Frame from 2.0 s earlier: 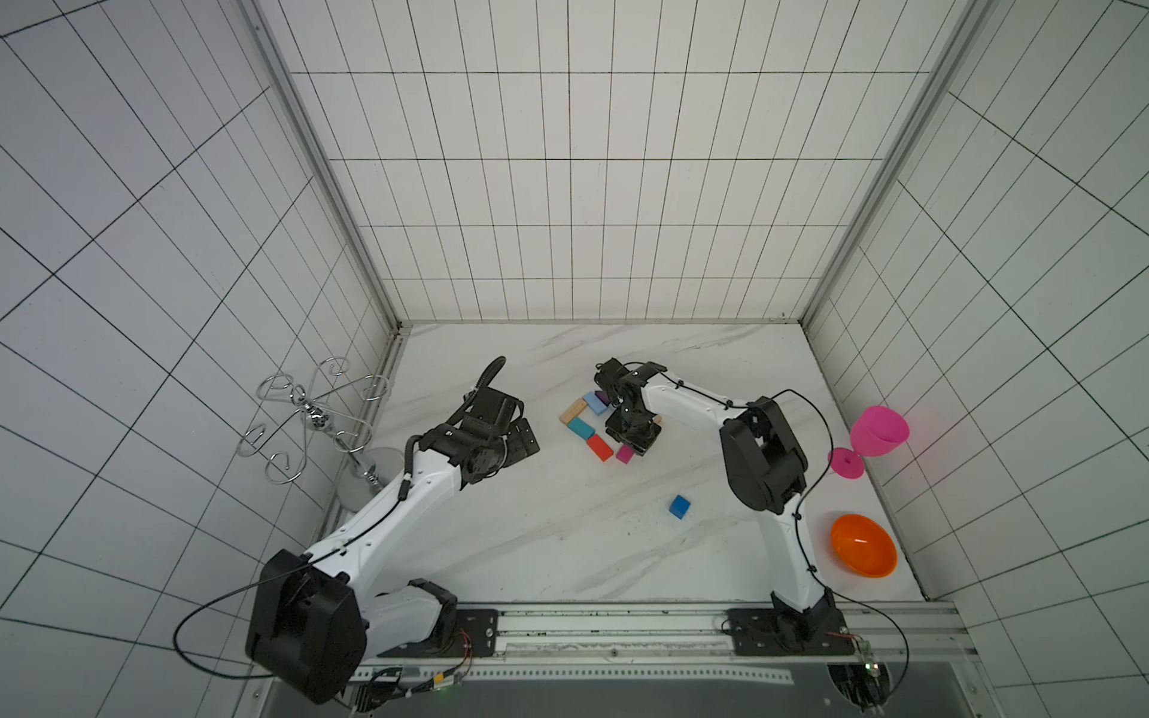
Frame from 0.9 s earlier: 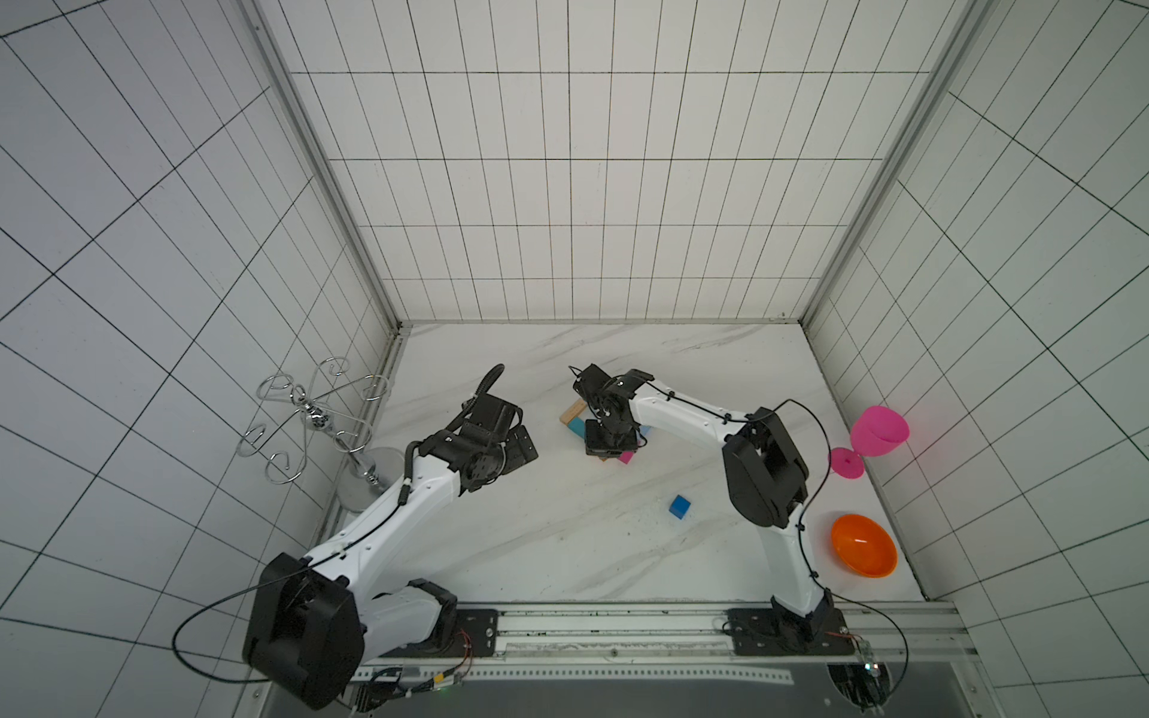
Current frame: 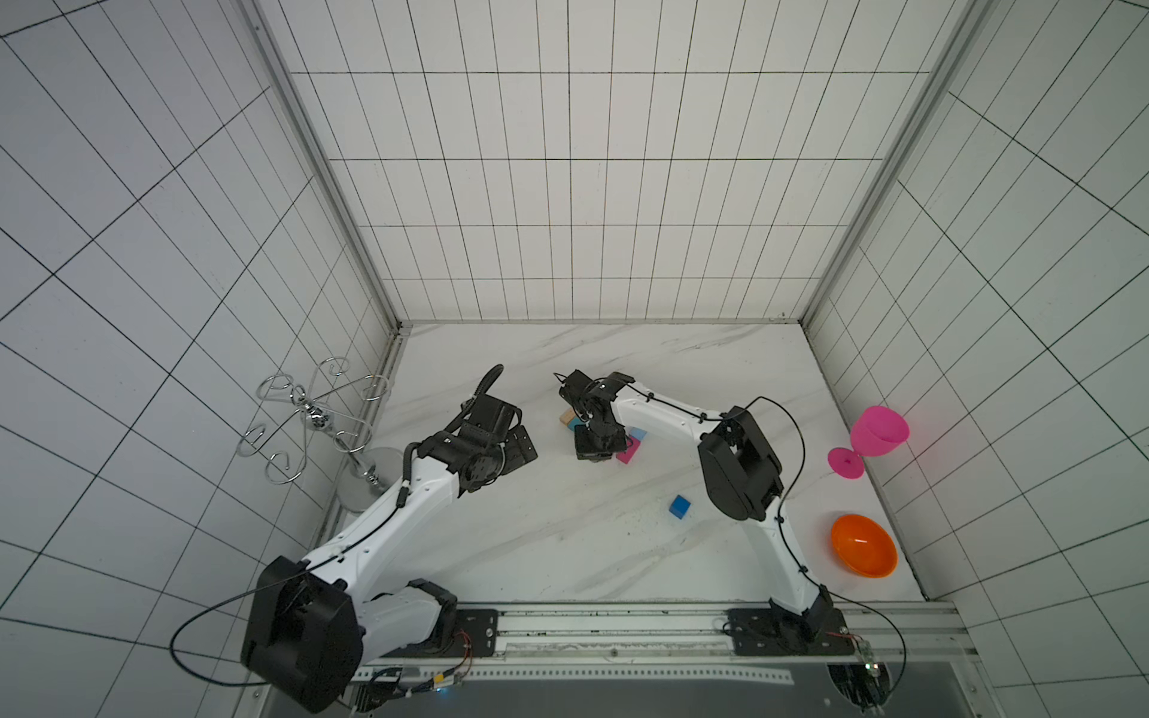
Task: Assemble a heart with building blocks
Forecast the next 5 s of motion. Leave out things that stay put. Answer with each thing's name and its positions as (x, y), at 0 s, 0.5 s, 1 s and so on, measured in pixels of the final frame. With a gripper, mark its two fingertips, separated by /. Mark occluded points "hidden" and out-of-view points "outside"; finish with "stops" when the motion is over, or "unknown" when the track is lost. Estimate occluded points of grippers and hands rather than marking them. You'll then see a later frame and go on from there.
robot's right gripper: (595, 459)/(596, 459) (598, 457)/(599, 457) (601, 456)/(602, 456) (592, 446)/(593, 446) (613, 424)/(614, 424) (616, 435)/(617, 435) stops

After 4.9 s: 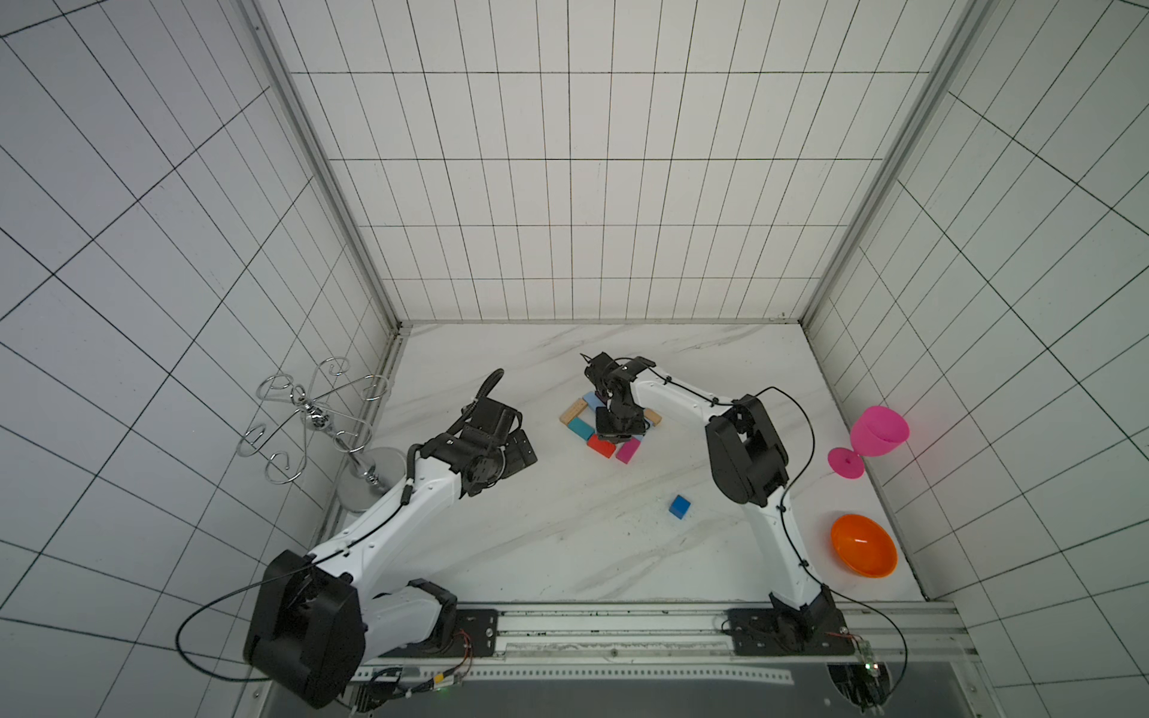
blue cube: (679, 506) (679, 506) (679, 506) (679, 506) (682, 506) (671, 492) (642, 475) (618, 465) stops
robot's right gripper: (615, 441)/(616, 441) (618, 427)/(630, 427) (663, 459)/(699, 452) (670, 509)/(703, 497) (674, 508)/(689, 501) (671, 502)/(683, 496) (631, 472)/(643, 466) (612, 467)/(623, 461) (607, 461)/(619, 454) stops

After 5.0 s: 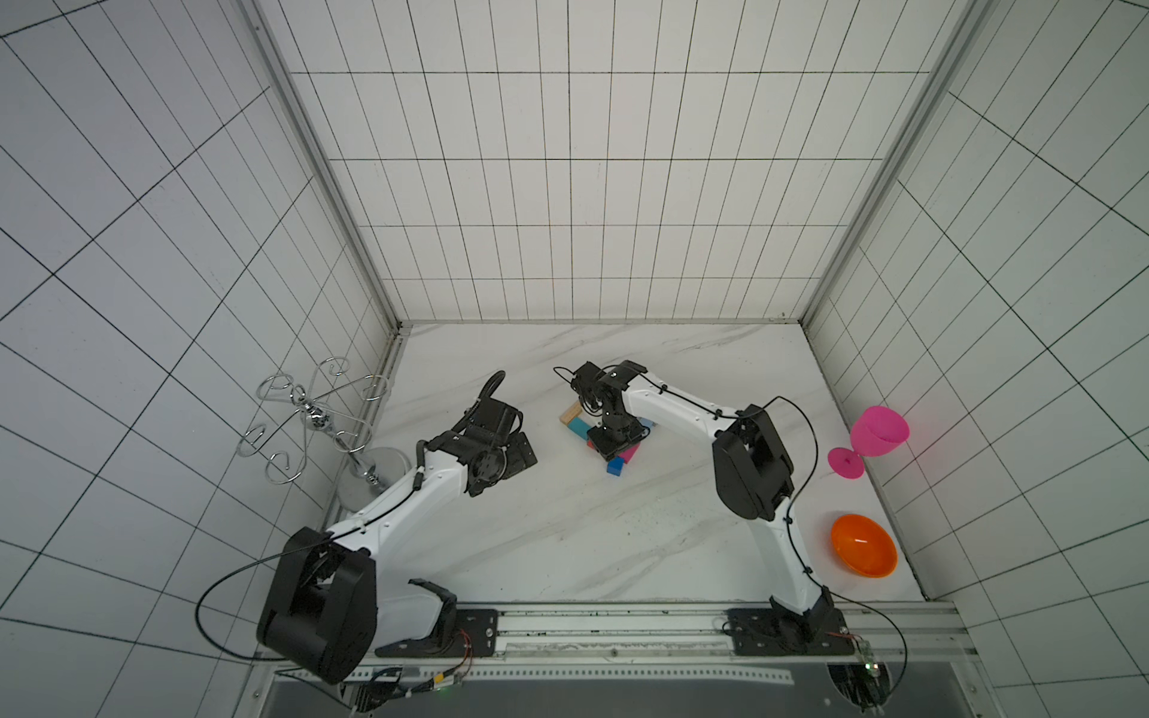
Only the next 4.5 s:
robot's left gripper: (487, 477)/(527, 455) (486, 477)/(526, 456) (446, 446)/(486, 419) (446, 453)/(483, 425) (448, 451)/(485, 423) (448, 451)/(485, 424) (430, 448)/(471, 422) (419, 445)/(458, 430) (432, 417)/(474, 407) (428, 412)/(470, 402)
robot's right gripper: (607, 458)/(623, 448) (616, 452)/(617, 452) (674, 414)/(692, 412) (630, 484)/(631, 483) (612, 482)/(613, 482) (612, 474)/(613, 474) (592, 454)/(625, 438) (720, 444)/(764, 444) (725, 424)/(767, 425) (728, 415)/(769, 416)

